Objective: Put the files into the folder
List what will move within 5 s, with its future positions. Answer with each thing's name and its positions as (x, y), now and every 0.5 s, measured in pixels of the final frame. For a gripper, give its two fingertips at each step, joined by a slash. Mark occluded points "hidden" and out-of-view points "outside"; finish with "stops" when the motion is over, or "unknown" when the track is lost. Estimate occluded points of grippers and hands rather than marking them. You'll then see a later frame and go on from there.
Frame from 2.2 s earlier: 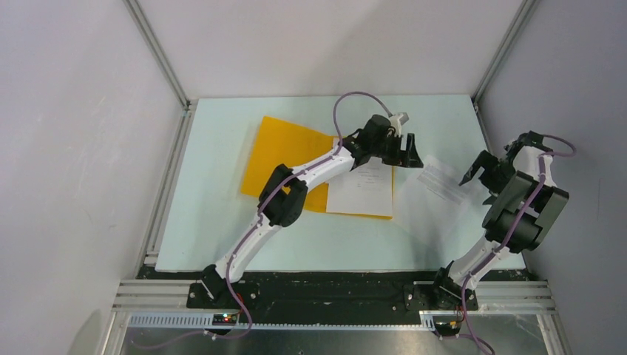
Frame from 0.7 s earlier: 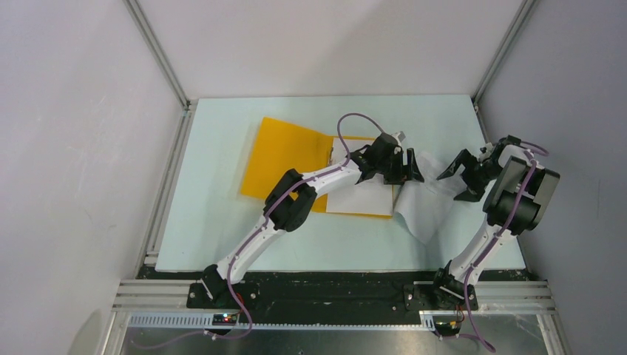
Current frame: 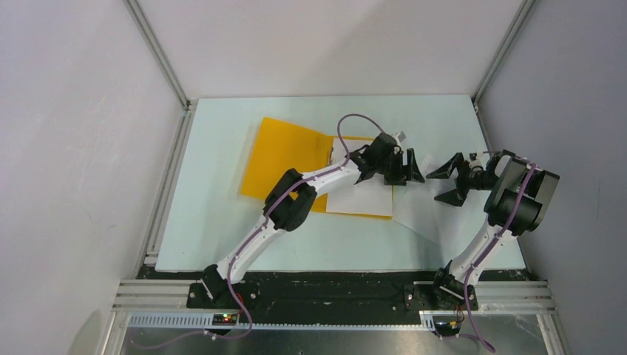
white printed sheet: (437, 198) (438, 200) (439, 202) (435, 196) (433, 189) (436, 181) (436, 174) (430, 175) (434, 167) (431, 170) (410, 192)
robot's left gripper: (406, 184)/(423, 181) (407, 185)/(424, 182) (407, 185)/(423, 181) (408, 185)/(424, 182) (410, 186)/(427, 181) (417, 187)/(432, 180) (428, 164)/(442, 158) (419, 181)/(433, 170) (426, 163)/(437, 156) (433, 156)/(442, 153) (400, 182)/(415, 175)
robot's right gripper: (427, 176)/(435, 197) (441, 180)/(454, 199) (458, 197)/(477, 214) (447, 188)/(464, 205) (443, 177)/(456, 192) (442, 168)/(453, 181) (444, 164)/(453, 177) (439, 162)/(444, 178) (436, 166)/(440, 183) (435, 166)/(438, 183) (429, 168)/(432, 186)

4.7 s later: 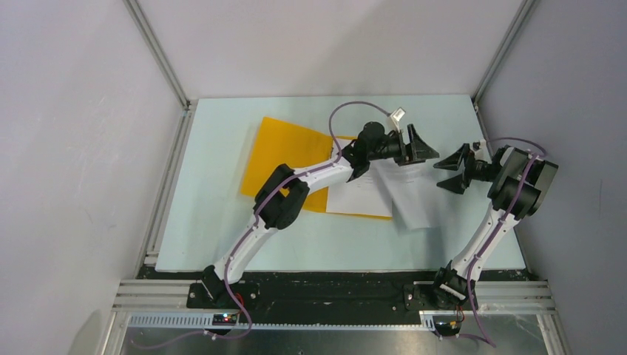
white printed sheet: (411, 189) (410, 194) (408, 194) (409, 194) (403, 194) (402, 194) (395, 192) (390, 191) (390, 191) (384, 193) (378, 195)
robot's left gripper: (425, 158)/(437, 154) (385, 169)/(401, 163) (355, 161)/(374, 160) (350, 172)/(370, 173) (328, 144)/(348, 148) (237, 138)/(261, 135) (243, 173)/(262, 168) (252, 180)/(269, 175) stops
robot's right gripper: (434, 166)/(438, 183) (425, 169)/(429, 187) (439, 169)/(455, 180) (418, 187)/(436, 196) (401, 174)/(417, 185) (420, 187)/(443, 189) (413, 198)/(435, 199) (375, 192)/(393, 196) (405, 186)/(429, 188) (390, 173)/(411, 174) (377, 171)/(397, 173)

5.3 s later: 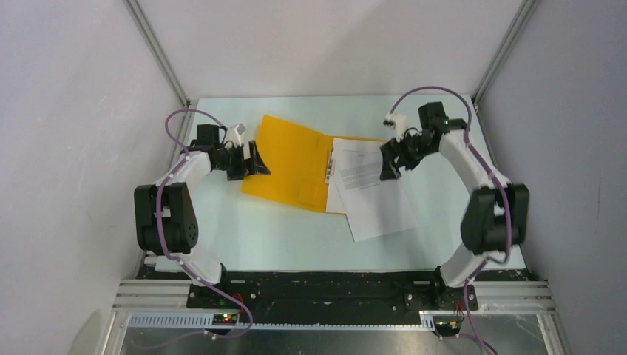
white printed sheet: (375, 196) (375, 196) (376, 197) (374, 192) (368, 184) (365, 182) (365, 180) (360, 175) (359, 172) stops
robot's right gripper: (381, 179)/(395, 166) (387, 237)/(377, 210) (384, 235)/(371, 211) (381, 235)/(368, 211) (361, 217)/(350, 193) (363, 224)/(355, 200) (359, 225)/(359, 201) (351, 213)/(352, 190) (345, 208)/(346, 185) (340, 203)/(342, 180) (347, 193)/(355, 174)

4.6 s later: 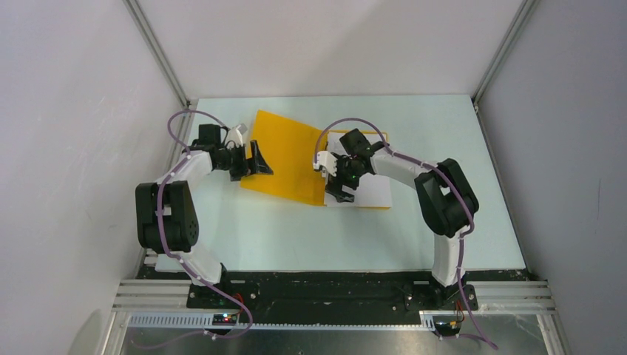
robot's left gripper: (255, 177)/(272, 172) (256, 177)/(272, 172) (258, 178)/(275, 173) (260, 178)/(277, 174) (269, 182)/(285, 179) (263, 196)/(281, 194) (232, 128)/(253, 126) (306, 137)/(317, 132) (331, 135)/(332, 134) (336, 138)/(336, 138) (338, 143)/(338, 143)
robot's right gripper: (338, 201)/(341, 179) (353, 187)/(365, 170) (375, 189)/(397, 188) (368, 198)/(391, 200) (367, 207)/(392, 206) (382, 195)/(407, 194) (364, 158)/(373, 151) (358, 156)/(358, 156) (357, 164)/(357, 164) stops

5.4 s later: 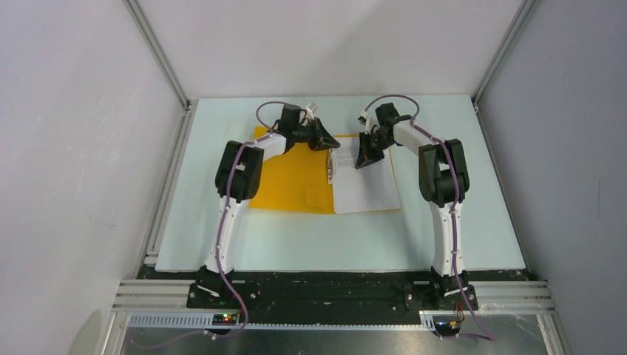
yellow folder: (324, 172) (329, 182) stops
robot's left gripper: (340, 145)/(340, 145) (343, 160)/(344, 159) (342, 162)/(348, 159) (316, 142)/(326, 137) (322, 170)/(328, 167) stops
robot's right gripper: (357, 167)/(357, 167) (356, 167)/(356, 167) (356, 166)/(356, 166) (352, 149)/(357, 149) (334, 162)/(339, 163) (333, 169)/(338, 171) (332, 172)/(336, 174) (332, 176)/(334, 177) (331, 178)/(333, 179) (336, 182)/(336, 182) (339, 185)/(339, 185)

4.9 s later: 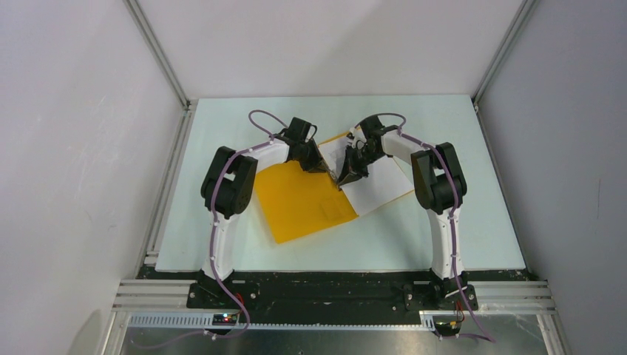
white printed sheet: (366, 169) (366, 168) (366, 168) (367, 168) (367, 172) (368, 182) (368, 182) (368, 182) (369, 182) (369, 182) hidden
yellow folder: (331, 182) (331, 182) (331, 182) (331, 182) (332, 181) (328, 179) (328, 179) (328, 179) (340, 175) (362, 175) (369, 182)
robot's left gripper: (326, 170)/(328, 170) (326, 170)/(327, 170) (327, 170)/(328, 170) (327, 170)/(328, 169) (330, 169)/(331, 168) (325, 164)/(334, 157) (242, 143)/(260, 133) (240, 181)/(252, 169) (283, 158)/(292, 150) (342, 164)/(354, 164) (346, 172)/(361, 172)
robot's right gripper: (339, 185)/(339, 185) (341, 186)/(341, 186) (343, 186)/(343, 186) (342, 187)/(342, 187) (341, 188)/(341, 188) (335, 177)/(343, 177) (370, 164)/(384, 165) (393, 176)/(406, 178) (387, 173)/(399, 176) (403, 163)/(414, 172) (440, 128)/(464, 136)

